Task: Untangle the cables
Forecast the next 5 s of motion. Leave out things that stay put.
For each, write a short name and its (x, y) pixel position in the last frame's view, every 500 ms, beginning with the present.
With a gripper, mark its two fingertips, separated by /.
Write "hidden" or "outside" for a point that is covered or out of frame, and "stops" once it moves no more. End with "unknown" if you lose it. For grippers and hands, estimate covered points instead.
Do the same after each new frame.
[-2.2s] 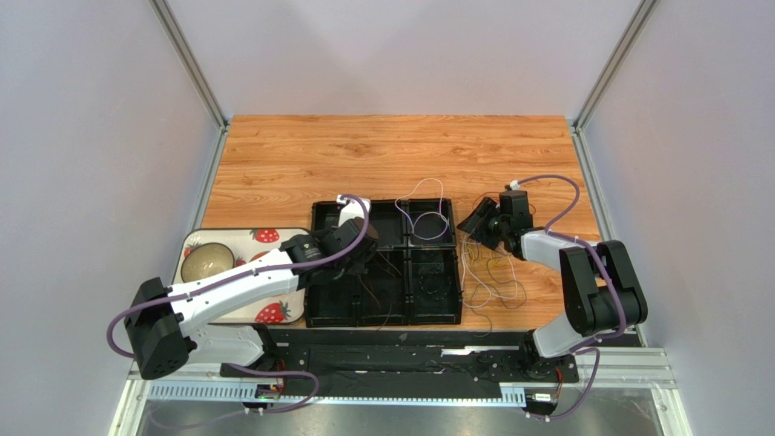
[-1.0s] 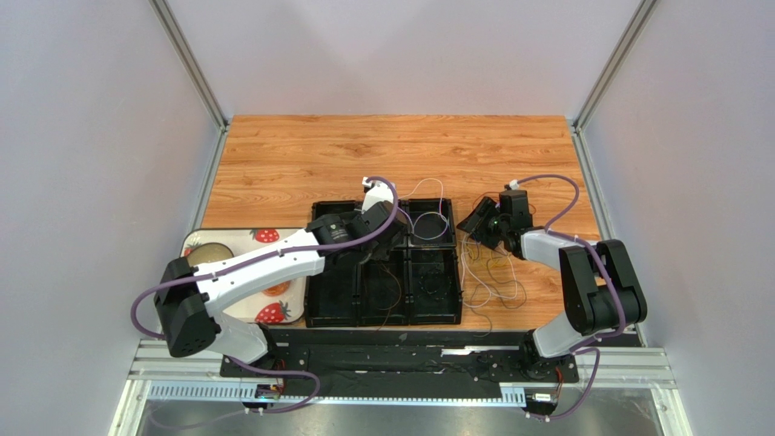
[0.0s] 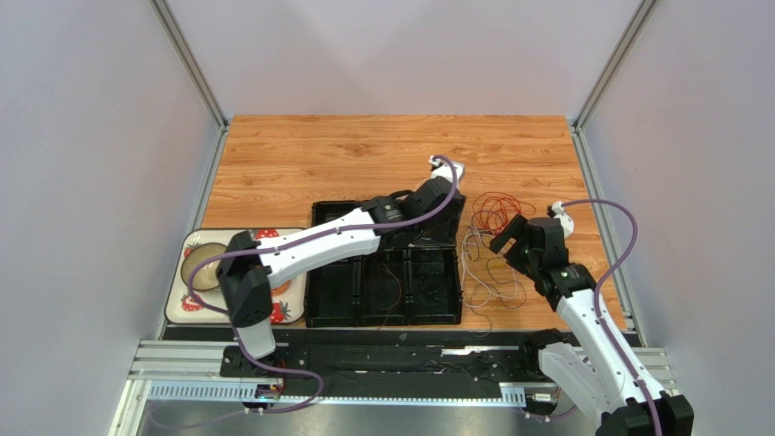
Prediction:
blue cable: (487, 228) (487, 228) (487, 228) (486, 227) (484, 225) (477, 217) (477, 217) (477, 217) (473, 208) (426, 176) (418, 263)
red cable: (498, 213) (500, 214) (501, 214) (501, 214) (501, 214) (483, 214) (482, 217) (483, 217) (481, 214) (472, 213) (475, 218)
robot's left gripper: (441, 223)/(457, 228) (468, 223)/(483, 228) (468, 231)/(479, 235) (475, 236)/(475, 236) (478, 225)/(478, 225) (481, 187)/(481, 187) (480, 193)/(480, 193) (483, 197)/(483, 197) (482, 178)/(482, 178) (399, 102)/(399, 102) (327, 81)/(327, 81)
robot's right gripper: (492, 242)/(517, 260) (505, 253)/(529, 273) (504, 255)/(528, 275) (503, 254)/(527, 274) (498, 258)/(519, 277) (486, 253)/(505, 269) (476, 242)/(495, 255) (476, 242)/(486, 251) (483, 247)/(484, 247) stops

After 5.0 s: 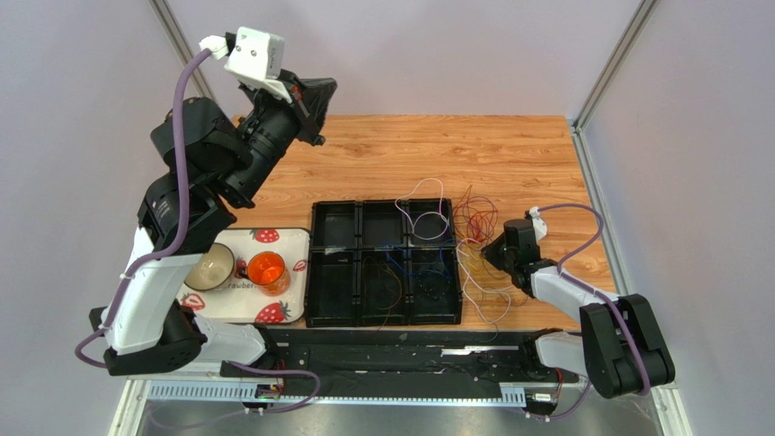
blue cable: (418, 263) (431, 266) (431, 266) (431, 266) (431, 266) (431, 266) (431, 266) (431, 267) (430, 270) stops
robot's left gripper: (332, 80)/(332, 80) (372, 110)/(381, 114) (438, 205)/(450, 214) (472, 217)/(480, 225) (482, 244)/(488, 252) (481, 255)/(488, 271) (478, 252)/(484, 267) (479, 250)/(483, 261) (472, 263)/(473, 268) (477, 257)/(477, 257) (478, 218)/(478, 218)
robot's right gripper: (484, 249)/(484, 249) (483, 249)/(484, 250) (483, 249)/(483, 249) (500, 253)/(500, 253) (506, 255)/(506, 255) (507, 252)/(507, 252) stops

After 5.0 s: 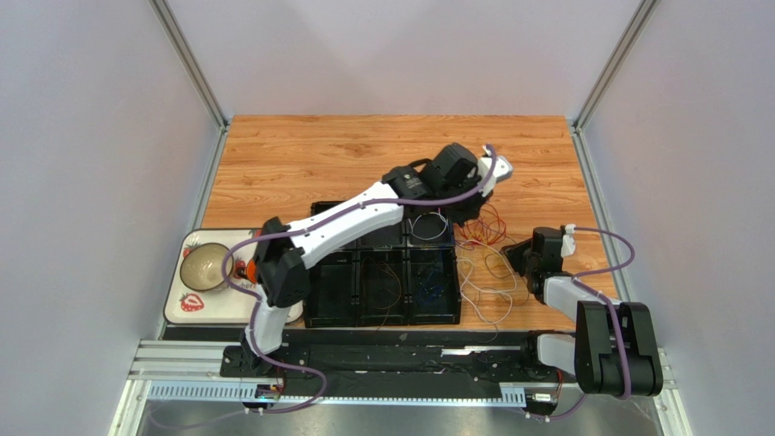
blue cable: (430, 277) (425, 253) (384, 245) (386, 245) (408, 231) (425, 251) (429, 263) (431, 275) (433, 280) (435, 283) (437, 292)
robot's left gripper: (478, 218)/(478, 218) (446, 198)/(446, 198) (407, 173)/(407, 173) (417, 168)/(417, 168) (430, 172)/(430, 172) (449, 190)/(449, 190) (455, 198)/(455, 198) (449, 229)/(449, 229) (437, 251)/(437, 251) (438, 261)/(438, 261) (438, 283)/(438, 283)

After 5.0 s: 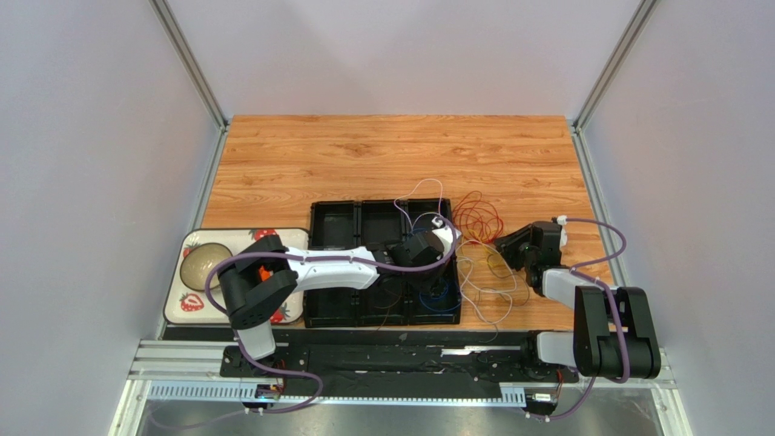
blue cable: (437, 292) (440, 292) (437, 290) (431, 286) (426, 280) (426, 280) (427, 281) (431, 286) stops
robot's left gripper: (438, 283)/(438, 283) (442, 282)/(442, 282) (435, 267)/(442, 271) (425, 252)/(435, 259) (385, 243)/(400, 249) (389, 248)/(400, 252) (396, 252)/(401, 254) (411, 259)/(411, 259) (427, 269)/(427, 269) (423, 264)/(429, 267) (414, 261)/(426, 268)

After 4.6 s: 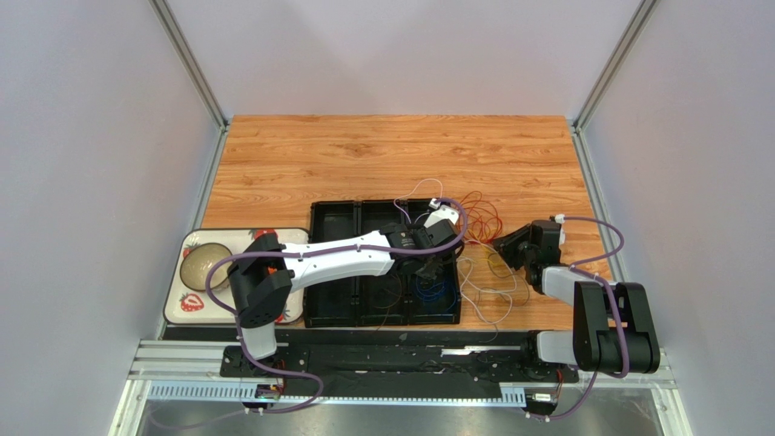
yellow cable: (495, 259) (495, 259) (495, 257) (492, 229) (511, 199) (525, 185) (525, 184) (534, 169) (560, 113) (563, 83) (524, 115)
white cable: (486, 285) (486, 285) (486, 285) (488, 271) (500, 262) (506, 258) (500, 249) (499, 253) (509, 269) (512, 284) (499, 279)
thin black cable: (499, 293) (499, 293) (499, 293) (497, 284) (509, 270) (516, 257) (512, 243) (510, 246) (515, 256) (517, 265) (513, 269)
robot's left gripper: (422, 264)/(428, 267) (412, 261)/(427, 268) (410, 243)/(440, 256) (420, 234)/(448, 248) (439, 240)/(463, 257) (475, 241)/(494, 261) (482, 232)/(505, 254) (506, 243)/(506, 243) (517, 236)/(518, 237) (490, 246)/(513, 266) (447, 212)/(476, 230)
robot's right gripper: (493, 240)/(496, 246) (493, 240)/(496, 245) (499, 240)/(499, 240) (515, 196)/(515, 196) (546, 172)/(546, 172) (546, 156)/(546, 156) (539, 159)/(539, 159) (547, 147)/(547, 147) (573, 99)/(573, 99) (604, 58)/(604, 58) (547, 90)/(547, 90)

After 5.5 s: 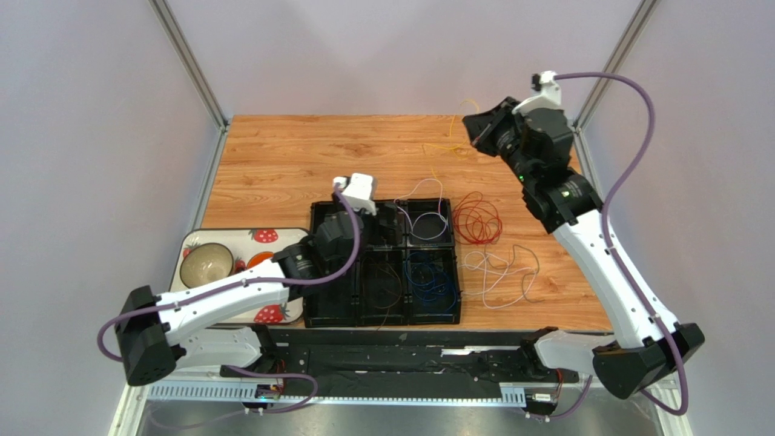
yellow cable: (453, 137) (419, 193) (421, 206) (424, 214) (426, 223) (427, 227) (427, 227) (427, 226) (427, 225) hidden hidden
robot's left gripper: (368, 205)/(401, 213) (313, 220)/(346, 215) (311, 224)/(344, 218) (311, 224)/(344, 219) (311, 225)/(344, 219) (311, 225)/(344, 219) (311, 224)/(344, 219) (312, 224)/(344, 219) (356, 208)/(390, 212) (462, 210)/(489, 227) (482, 224)/(503, 238)
robot's right gripper: (467, 118)/(467, 118) (416, 152)/(416, 152) (414, 159)/(414, 159) (425, 171)/(425, 171) (425, 199)/(425, 199) (425, 214)/(435, 215) (426, 204)/(445, 205) (410, 210)/(426, 209) (476, 211)/(493, 215) (523, 236)/(537, 247) (522, 246)/(534, 257)

